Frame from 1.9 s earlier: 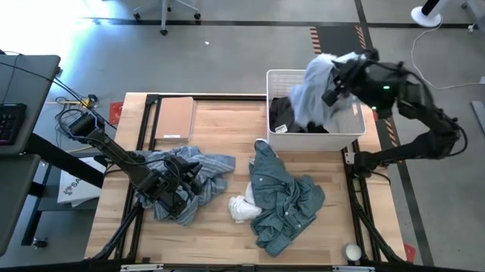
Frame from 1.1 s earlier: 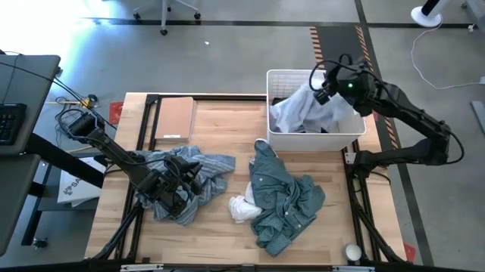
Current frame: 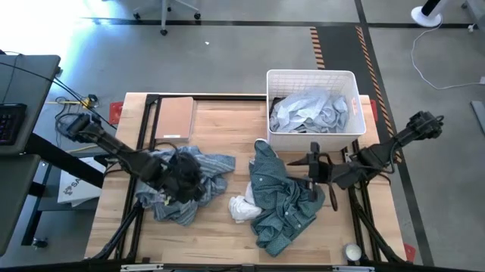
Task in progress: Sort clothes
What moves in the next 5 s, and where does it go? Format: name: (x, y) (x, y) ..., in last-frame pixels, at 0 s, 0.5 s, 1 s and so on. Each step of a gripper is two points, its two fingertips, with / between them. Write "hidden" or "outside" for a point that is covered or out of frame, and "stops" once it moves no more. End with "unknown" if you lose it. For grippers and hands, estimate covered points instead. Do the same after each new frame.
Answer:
blue striped shirt: (184, 183) (186, 182) (189, 180) (218, 163) (269, 84) (293, 65) (299, 85) (302, 106) (302, 108) (304, 109) (307, 109)
robot's left gripper: (203, 172)/(205, 174) (177, 176)/(184, 183) (188, 178)/(192, 181) (228, 152)/(228, 153) (249, 50)/(250, 51) (283, 21)/(283, 21) (306, 58)/(306, 59) (306, 62)/(304, 67) (270, 72)/(272, 80) (209, 109)/(214, 117) (201, 142)/(206, 150)
robot's right gripper: (286, 177)/(287, 165) (286, 171)/(288, 159) (284, 172)/(287, 160) (282, 173)/(284, 162) (280, 177)/(282, 166) (271, 185)/(274, 173) (271, 186)/(274, 175) (271, 186)/(274, 175) (286, 159)/(289, 148) (282, 121)/(286, 115) (305, 117)/(311, 113)

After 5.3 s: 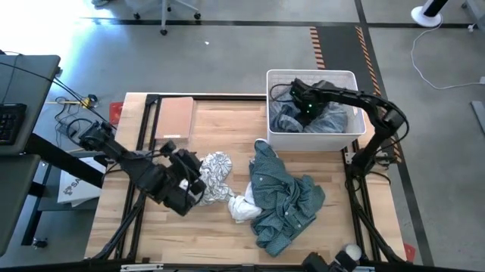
small white sock: (244, 209) (244, 209) (244, 209) (245, 210) (244, 202) (242, 186) (250, 180) (260, 166) (280, 148) (339, 116) (339, 116)
robot's left gripper: (197, 152)/(203, 159) (197, 156)/(204, 163) (206, 170)/(212, 177) (245, 202)/(243, 210) (239, 202)/(238, 204) (236, 180)/(236, 181) (242, 185)/(242, 185) (244, 185)/(244, 186) (234, 180)/(235, 185) (234, 180)/(235, 185) (243, 187)/(244, 192)
robot's right gripper: (306, 123)/(311, 118) (309, 98)/(316, 93) (284, 171)/(283, 162) (275, 183)/(274, 173) (276, 182)/(275, 171) (267, 188)/(266, 177) (257, 195)/(256, 184) (253, 189)/(253, 188) (290, 131)/(290, 130) (325, 98)/(333, 95) (296, 141)/(300, 133)

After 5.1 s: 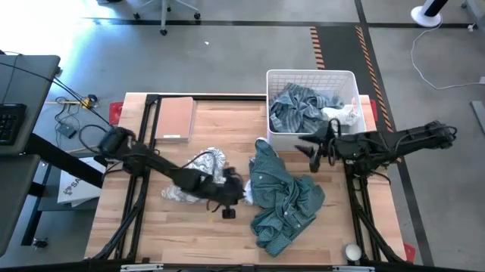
green checked shirt: (283, 199) (283, 199) (259, 187) (248, 180) stops
white garment: (258, 172) (258, 172) (233, 160) (212, 157) stops
grey-white patterned garment: (197, 178) (197, 179) (187, 180) (180, 179) stops
maroon sock: hidden hidden (232, 194) (226, 189) (226, 189) hidden hidden hidden (270, 147) (293, 130) (315, 113)
robot's left gripper: (246, 191)/(246, 195) (252, 186)/(251, 193) (217, 167)/(217, 167) (212, 168)/(214, 173) (226, 188)/(226, 195) (228, 186)/(228, 188) (242, 187)/(242, 188) (249, 187)/(249, 191) (224, 170)/(227, 177) stops
robot's right gripper: (295, 146)/(298, 138) (289, 157)/(293, 149) (289, 158)/(292, 150) (288, 158)/(291, 149) (288, 158)/(291, 149) (280, 167)/(282, 158) (254, 186)/(254, 175) (253, 190)/(252, 189) (288, 122)/(288, 121) (333, 88)/(341, 86) (314, 98)/(322, 94)

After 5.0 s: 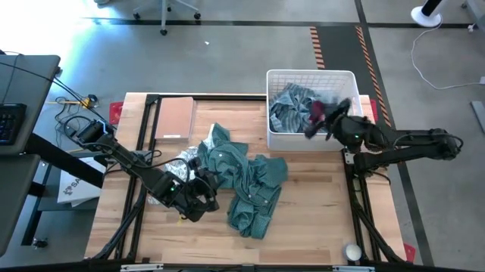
green checked shirt: (247, 180) (247, 180) (247, 180) (246, 180) (244, 179) (274, 137) (329, 87) (320, 100) (302, 109) stops
robot's left gripper: (222, 172)/(225, 179) (223, 165)/(226, 172) (204, 168)/(208, 174) (196, 170)/(200, 176) (194, 172)/(198, 178) (194, 171)/(198, 177) (194, 170)/(199, 175) (195, 170)/(199, 175) (195, 169)/(199, 175) (199, 168)/(204, 173) (205, 152)/(209, 155)
robot's right gripper: (308, 103)/(315, 98) (262, 167)/(262, 159) (238, 181)/(238, 168) (246, 180)/(248, 168) (243, 178)/(243, 176) (290, 102)/(291, 101) (337, 67)/(338, 66) (312, 84)/(313, 84) (312, 114)/(313, 113) (305, 107)/(311, 101) (285, 142)/(288, 132)

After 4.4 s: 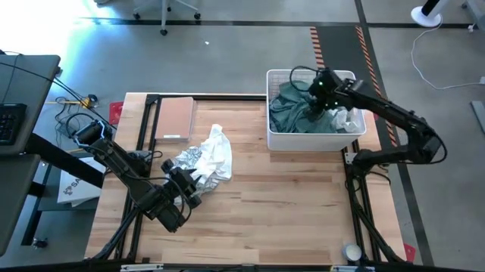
white garment: (213, 157) (213, 157) (225, 165) (240, 176) (230, 186) (256, 168) (309, 114) (327, 106) (333, 111) stops
robot's left gripper: (197, 169)/(201, 175) (204, 153)/(209, 157) (215, 156)/(215, 156) (245, 172)/(245, 172) (243, 180)/(242, 181) (239, 178)/(240, 179) (237, 173)/(238, 174) (237, 171)/(238, 172) (237, 174)/(237, 175) (235, 176)/(236, 177) (234, 178)/(234, 179)
robot's right gripper: (309, 108)/(315, 103) (287, 132)/(290, 123) (276, 166)/(278, 156) (251, 181)/(252, 171) (233, 182)/(233, 181) (255, 165)/(255, 165) (328, 80)/(328, 80) (347, 77)/(347, 77) (328, 109)/(328, 109) (329, 103)/(331, 101) (313, 103)/(317, 98)

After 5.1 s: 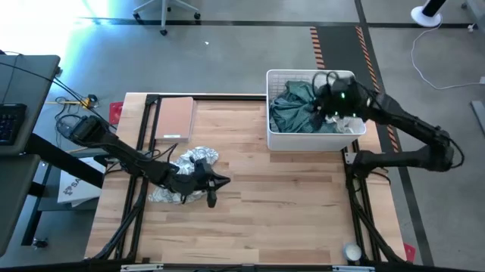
grey-white patterned garment: (186, 178) (190, 175) (200, 170) (216, 174) (216, 177) (221, 175) (226, 172) (228, 171) (229, 171) (231, 173) (240, 182)
robot's left gripper: (231, 180)/(231, 181) (191, 181)/(192, 182) (195, 177)/(196, 177) (212, 169)/(212, 169) (211, 173)/(211, 173) (208, 177)/(212, 182) (216, 176)/(218, 179) (220, 174)/(221, 174) (227, 177)/(227, 178) (227, 177)/(228, 179) (210, 167)/(213, 171)
robot's right gripper: (305, 108)/(309, 103) (279, 147)/(282, 139) (270, 159)/(272, 151) (271, 160)/(273, 152) (258, 179)/(258, 171) (256, 181)/(257, 173) (253, 182)/(254, 174) (242, 189)/(241, 180) (228, 186)/(228, 171) (222, 183)/(222, 178) (235, 183)/(235, 182)

